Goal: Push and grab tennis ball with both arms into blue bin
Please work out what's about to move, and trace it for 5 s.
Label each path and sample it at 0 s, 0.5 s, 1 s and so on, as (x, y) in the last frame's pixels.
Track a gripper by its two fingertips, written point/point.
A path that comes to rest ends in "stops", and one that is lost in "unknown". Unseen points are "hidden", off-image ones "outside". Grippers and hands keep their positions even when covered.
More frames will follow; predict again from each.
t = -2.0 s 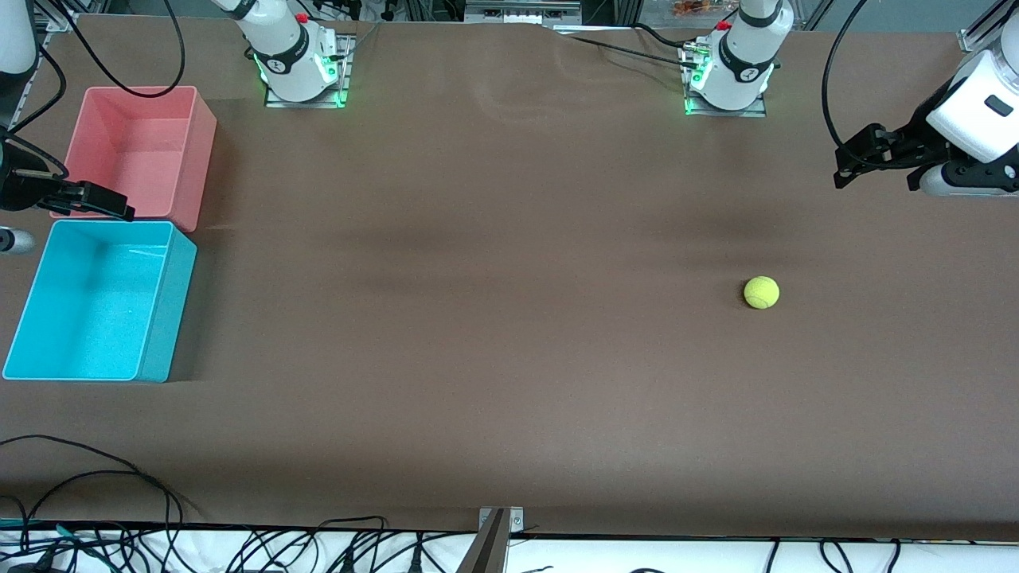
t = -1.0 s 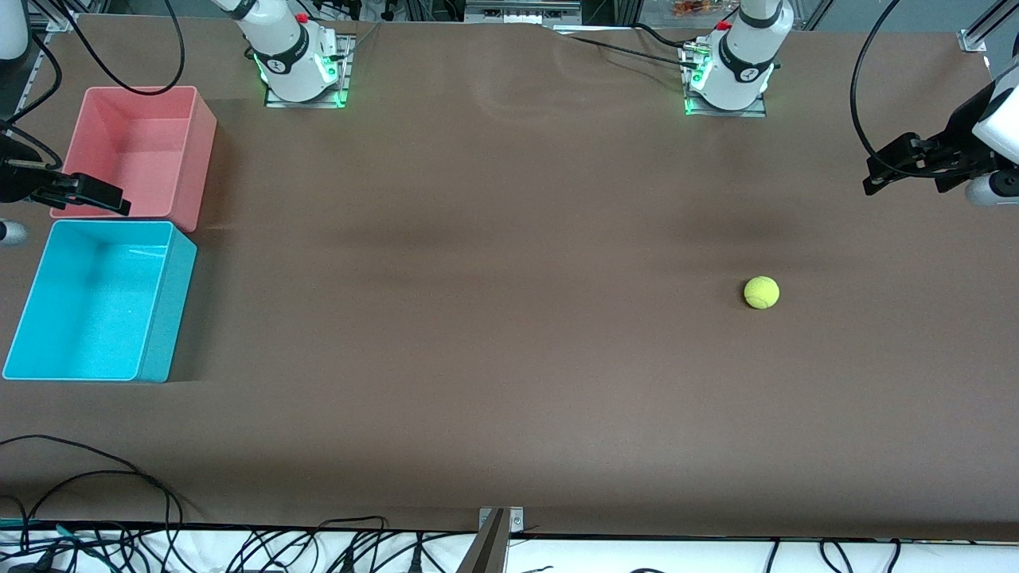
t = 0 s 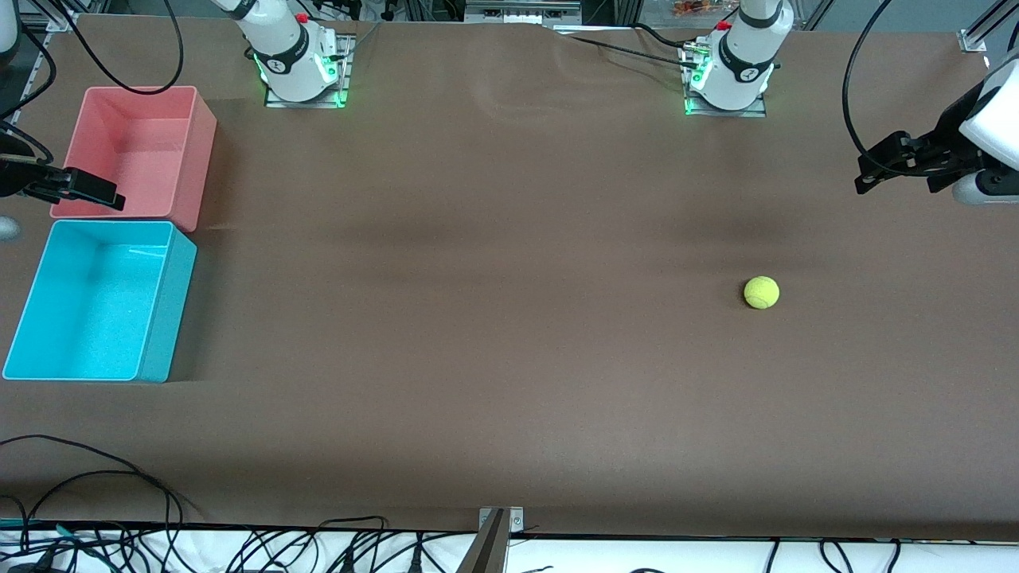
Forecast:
robot's left gripper: (861, 186)/(927, 185) (855, 185)/(921, 185) (855, 185)/(921, 185) (855, 185)/(921, 185) (855, 185)/(921, 185) (855, 185)/(921, 185) (858, 186)/(923, 185) (833, 217)/(893, 216) (828, 216)/(886, 214) (824, 237)/(877, 233) (802, 255)/(851, 251)

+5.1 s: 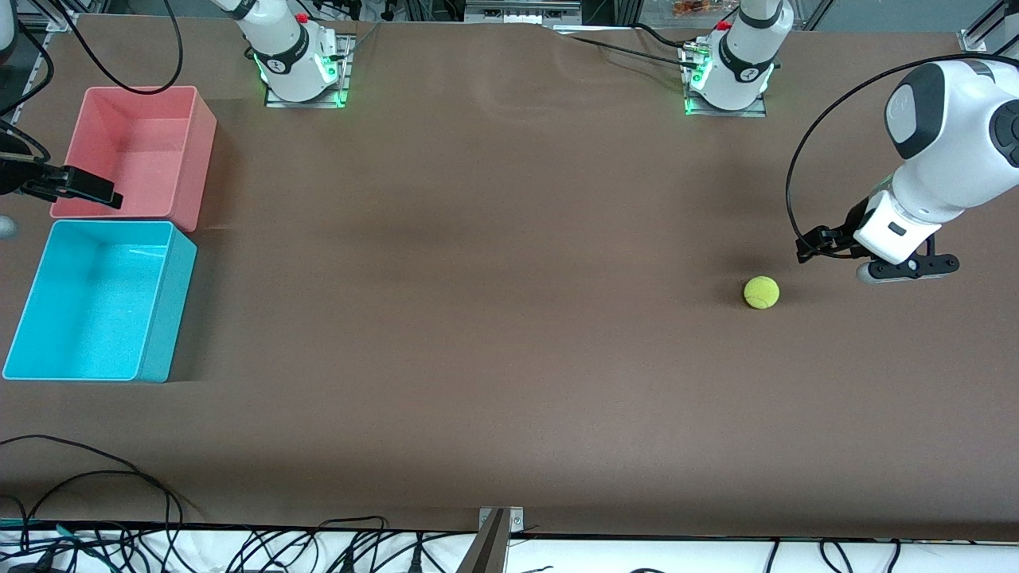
yellow tennis ball: (761, 293) (761, 293) (761, 293) (761, 293) (761, 293) (761, 293) (761, 293) (761, 293) (761, 293) (735, 290) (674, 284)
robot's left gripper: (802, 256)/(850, 252) (785, 269)/(830, 265) (773, 283)/(815, 280) (769, 288)/(801, 285) (782, 284)/(783, 284) (803, 279)/(804, 279) (808, 293)/(808, 293) (804, 298)/(804, 299) (797, 297)/(797, 297) (783, 297)/(783, 298) (723, 300)/(724, 301)

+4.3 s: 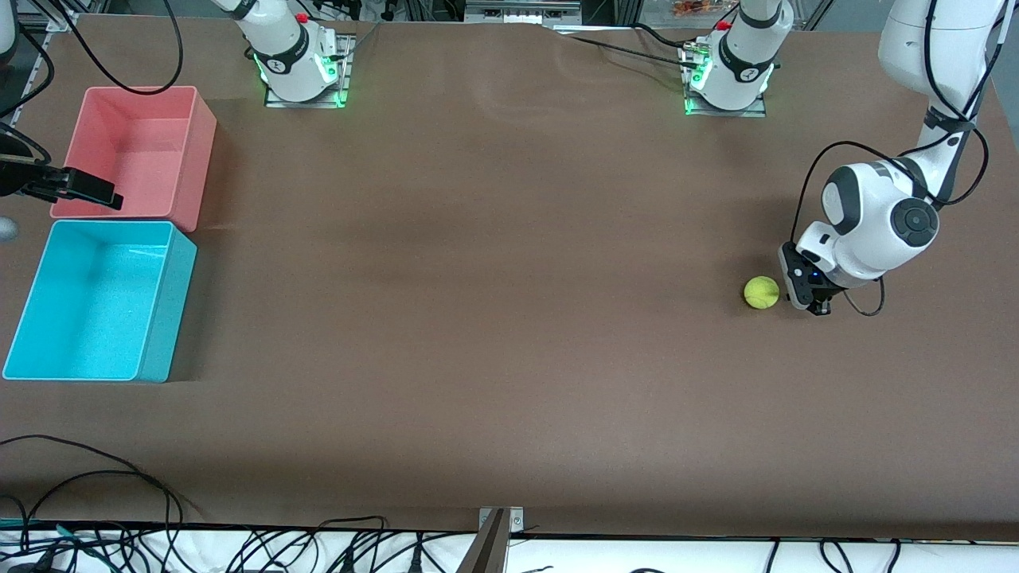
yellow tennis ball: (761, 293) (700, 287) (638, 281) (572, 272) (502, 255) (453, 242) (419, 228) (403, 221) (389, 216) stops
robot's left gripper: (793, 297)/(793, 297) (756, 301)/(756, 301) (703, 305)/(704, 305) (742, 313)/(743, 314) (772, 305)/(780, 317) (813, 274)/(826, 288) (835, 245)/(876, 273) (845, 220)/(901, 241) (849, 193)/(907, 202) (852, 172)/(915, 178) (842, 183)/(906, 183)
robot's right gripper: (59, 197)/(117, 203) (59, 197)/(118, 204) (61, 198)/(119, 204) (91, 207)/(149, 208) (131, 224)/(178, 197) (168, 240)/(195, 198) (217, 239)/(237, 199) (274, 219)/(300, 182) (309, 217)/(343, 190) (342, 210)/(380, 193) (357, 212)/(396, 200)

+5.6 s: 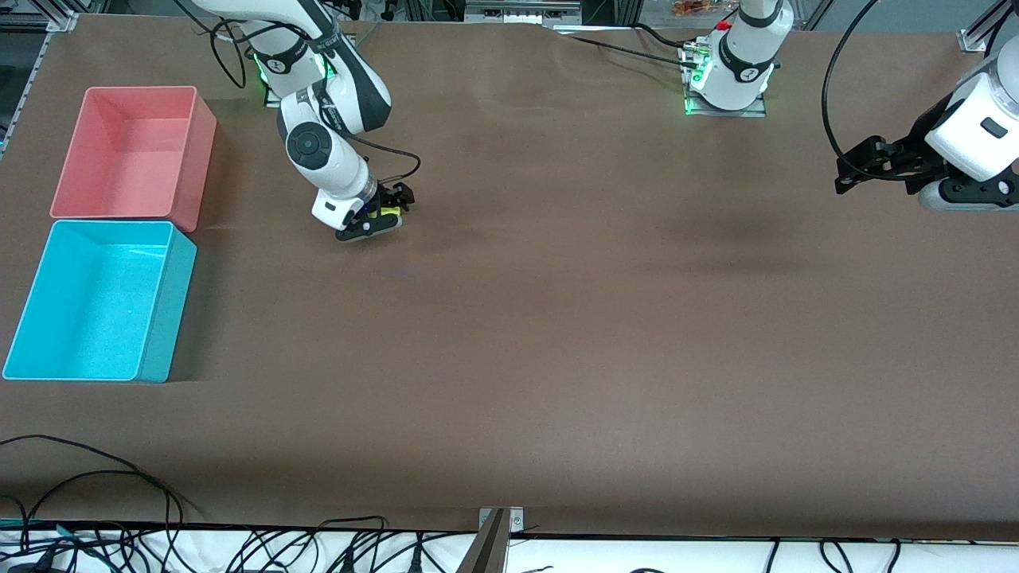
yellow tennis ball: (387, 212) (385, 214) (363, 218) (302, 221) (228, 220) (150, 223) (113, 248) (119, 270) (119, 273) (136, 287) (142, 290)
robot's right gripper: (368, 219)/(405, 208) (375, 218)/(401, 210) (356, 225)/(381, 216) (286, 230)/(313, 221) (206, 230)/(233, 221) (140, 231)/(167, 220) (93, 258)/(121, 243) (109, 283)/(134, 267) (110, 286)/(135, 268) (101, 296)/(138, 270) (100, 296)/(136, 269)

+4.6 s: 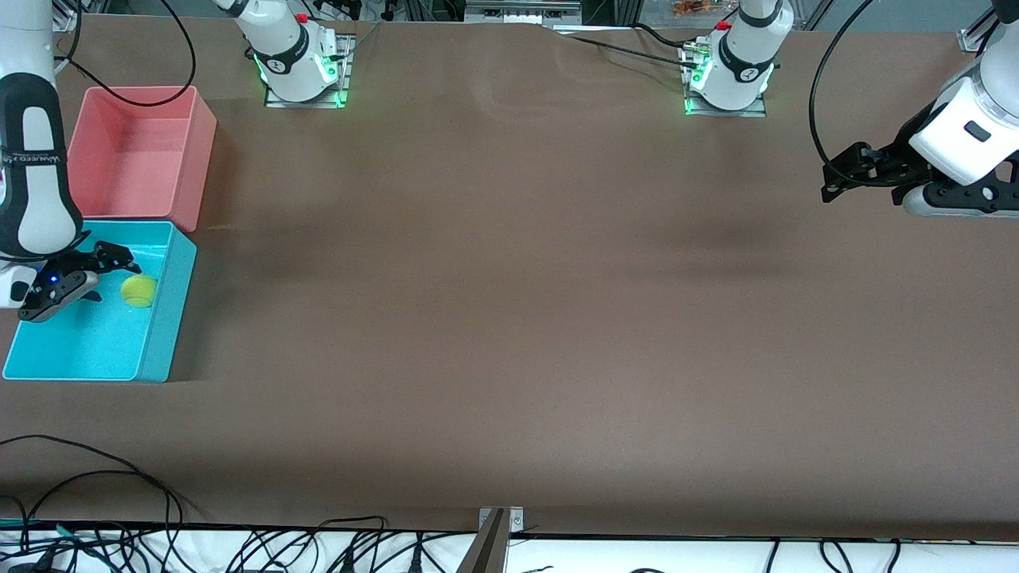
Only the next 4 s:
robot's right gripper: (101, 296)/(137, 270) (99, 295)/(135, 269) (95, 294)/(133, 269) (86, 268)/(129, 246) (69, 226)/(118, 210) (73, 171)/(132, 165) (80, 176)/(143, 175) (28, 155)/(92, 159) (47, 158)/(110, 160)

